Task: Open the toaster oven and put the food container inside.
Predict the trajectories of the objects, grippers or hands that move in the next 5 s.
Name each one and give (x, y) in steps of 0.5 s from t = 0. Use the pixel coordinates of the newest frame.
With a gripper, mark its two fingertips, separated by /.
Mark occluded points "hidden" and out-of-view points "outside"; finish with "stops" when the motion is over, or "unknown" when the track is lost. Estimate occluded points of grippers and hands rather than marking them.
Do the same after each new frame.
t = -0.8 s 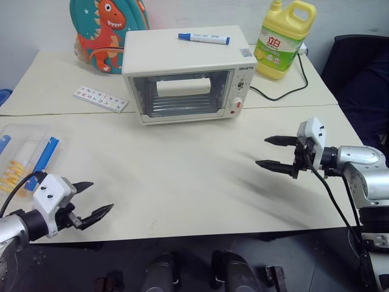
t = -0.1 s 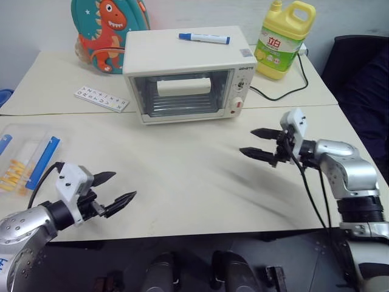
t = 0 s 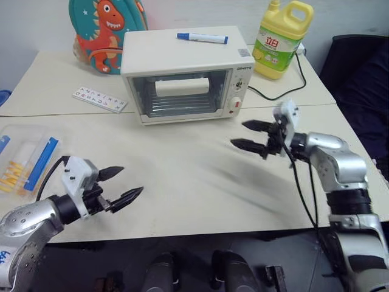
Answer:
glass toaster oven door: (182, 94) (179, 98) (175, 102) (176, 120) (175, 134) (175, 143) stops
clear food container with blue clips: (21, 158) (16, 161) (12, 163) (9, 165) (7, 166) (7, 166) (7, 166) (7, 166) (7, 166) (14, 160) (97, 142)
left gripper: (124, 168)/(143, 187) (134, 155)/(154, 176) (145, 142)/(164, 166) (145, 128)/(155, 140) (150, 133)/(151, 136) (141, 161)/(142, 163) (64, 187)/(67, 189) outside outside outside (101, 129)/(106, 141)
right gripper: (241, 123)/(230, 141) (219, 111)/(210, 131) (196, 99)/(189, 121) (196, 126)/(190, 149) (211, 148)/(207, 172) (222, 139)/(222, 168) (200, 125)/(205, 156) (186, 124)/(195, 155) (192, 127)/(199, 159) (209, 126)/(214, 157) (234, 133)/(232, 160)

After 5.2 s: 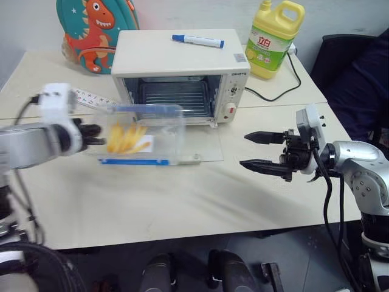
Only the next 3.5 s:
clear food container with blue clips: (137, 134) (173, 123) (176, 127) (176, 119) (176, 111) (175, 99) (171, 95) (168, 92)
left gripper: (101, 129)/(106, 141) (146, 124)/(150, 127) (133, 111)/(134, 115) (144, 122)/(145, 125) (155, 133)/(156, 135) (139, 125)/(146, 135) (119, 131)/(132, 151) (106, 134)/(124, 159)
right gripper: (244, 137)/(239, 162) (250, 139)/(242, 165) (246, 143)/(236, 167) (218, 140)/(213, 153) (191, 137)/(191, 139) (199, 139)/(199, 141) (207, 154)/(207, 156) (207, 154)/(207, 156)

